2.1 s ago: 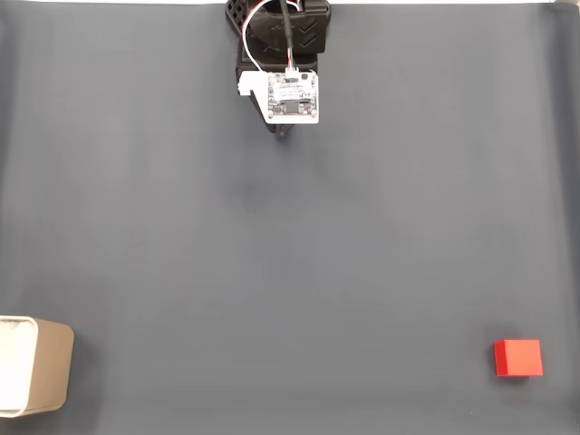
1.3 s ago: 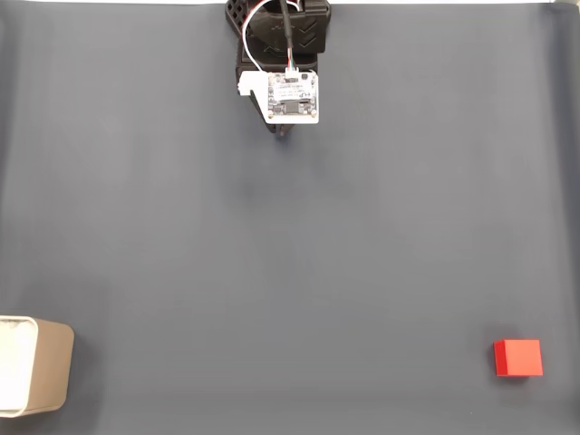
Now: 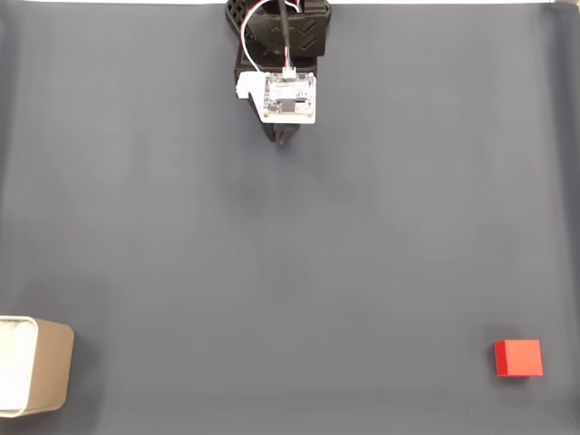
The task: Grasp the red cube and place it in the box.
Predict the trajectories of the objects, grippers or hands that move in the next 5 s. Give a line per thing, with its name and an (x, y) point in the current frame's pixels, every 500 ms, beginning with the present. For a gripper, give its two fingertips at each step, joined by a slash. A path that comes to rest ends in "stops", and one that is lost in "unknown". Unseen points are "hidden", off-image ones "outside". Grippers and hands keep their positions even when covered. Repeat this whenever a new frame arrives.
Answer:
black robot gripper: (274, 141)/(281, 144) (280, 156)/(289, 158) (287, 171)/(297, 173) (312, 192)/(323, 192) (364, 220)/(377, 218) (415, 249)/(433, 244) (454, 284)/(493, 267) (473, 314)/(529, 280) (492, 341)/(549, 305) (499, 359)/(556, 322) (500, 368)/(555, 331)

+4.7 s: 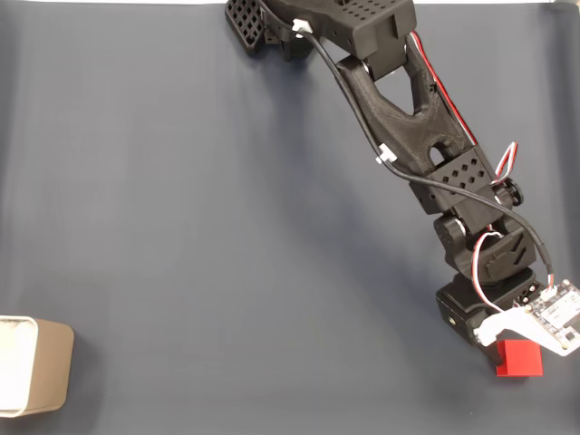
red cube: (518, 358) (520, 358) (524, 356) (528, 354) (533, 351) (535, 349) (533, 345) (530, 342) (511, 347) (469, 366) (380, 391)
black robot gripper: (499, 364)/(556, 328) (501, 370)/(555, 334) (506, 369)/(551, 338) (511, 369)/(546, 343) (517, 366)/(550, 339) (521, 365)/(552, 337) (517, 359)/(551, 333) (511, 351)/(548, 328) (489, 353)/(531, 333) (443, 368)/(491, 354) (354, 390)/(407, 384)

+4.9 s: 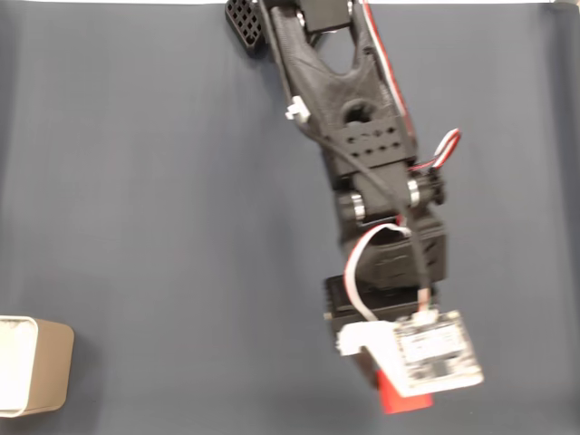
red cube: (404, 388) (285, 404) (166, 404) (57, 381) (2, 367) hidden hidden hidden (14, 371) stops
black robot gripper: (377, 388)/(430, 380) (260, 399)/(315, 402) (142, 394)/(198, 411) (42, 369)/(83, 398) (0, 352)/(15, 386) (0, 344)/(8, 378) (0, 335)/(0, 369) (0, 335)/(22, 381) (0, 335)/(45, 392) (0, 336)/(57, 400) (0, 337)/(48, 403)

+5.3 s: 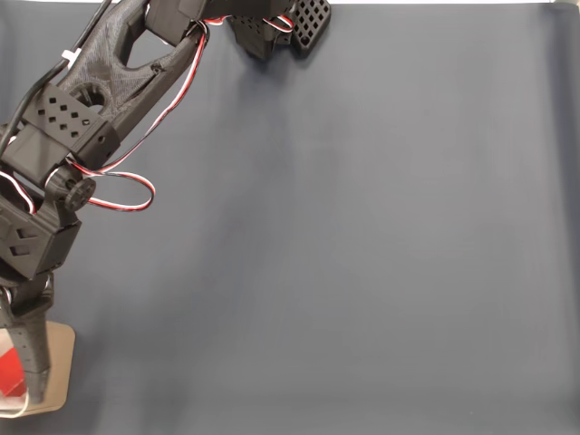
black robot gripper: (0, 337)/(37, 403) (12, 354)/(31, 386) (60, 349)/(69, 359) (161, 312)/(171, 318) (261, 275)/(273, 277) (268, 237)/(279, 239) (275, 199)/(286, 201) (278, 165)/(288, 168) (276, 138)/(284, 142) (277, 133)/(285, 137) (277, 133)/(285, 137)

